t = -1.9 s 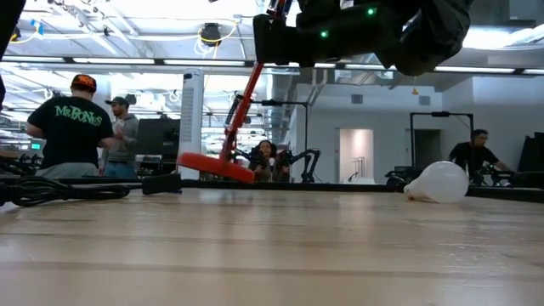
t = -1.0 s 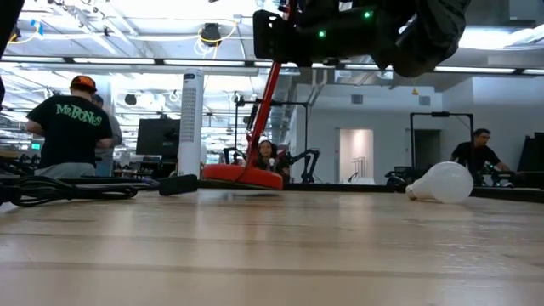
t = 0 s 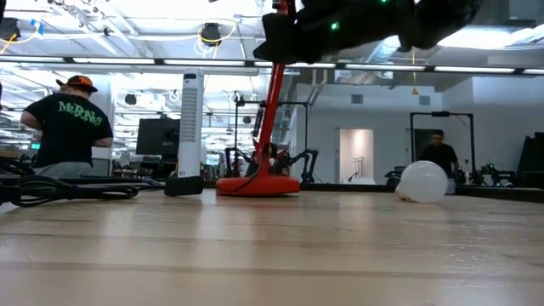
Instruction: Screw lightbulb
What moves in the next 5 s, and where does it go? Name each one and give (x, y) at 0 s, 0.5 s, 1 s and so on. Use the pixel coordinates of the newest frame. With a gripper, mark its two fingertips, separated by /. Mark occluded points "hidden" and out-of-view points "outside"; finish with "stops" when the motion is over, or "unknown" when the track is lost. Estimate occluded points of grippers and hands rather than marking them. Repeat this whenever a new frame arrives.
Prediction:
red desk lamp: (269, 115) (271, 109) (273, 108) (275, 107) (277, 107) (268, 106) (263, 105) stops
white light bulb: (422, 182) (421, 182) (428, 182) (436, 183) (442, 183) (439, 182) (436, 182) (436, 182) (436, 182) (440, 182) (442, 183)
left gripper: outside outside outside outside (254, 71)/(247, 66) (241, 109)/(238, 104) (238, 123)/(236, 116) (236, 122)/(234, 116) (242, 118)/(240, 111) (214, 49)/(207, 44) outside
right gripper: (253, 54)/(276, 47) (258, 36)/(280, 36) (263, 40)/(286, 41) (269, 44)/(291, 46) (273, 45)/(295, 48) (282, 74)/(298, 76) (303, 97)/(311, 99) (335, 78)/(341, 79) (364, 34)/(373, 15) (370, 27)/(381, 8) (401, 3)/(416, 0)

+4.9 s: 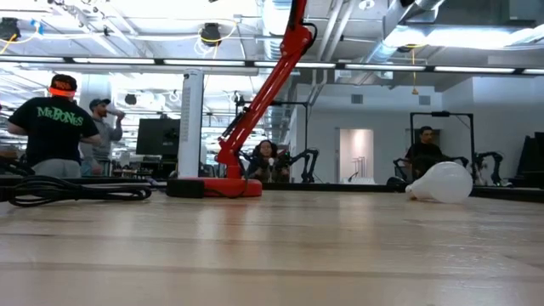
left gripper: outside (156, 3)/(150, 0) (193, 9)/(159, 40) (185, 60)/(152, 84) (176, 94)/(144, 114) (167, 99)/(137, 120) (158, 90)/(128, 115) (149, 81)/(120, 109) (141, 74)/(113, 104) stops
right gripper: (401, 3)/(416, 0) outside (381, 38)/(411, 63) (391, 76)/(420, 98) (400, 104)/(429, 123) (407, 111)/(437, 130) (415, 104)/(445, 126) (423, 98)/(453, 122) (431, 88)/(459, 116) (432, 75)/(461, 106) (435, 68)/(461, 101)

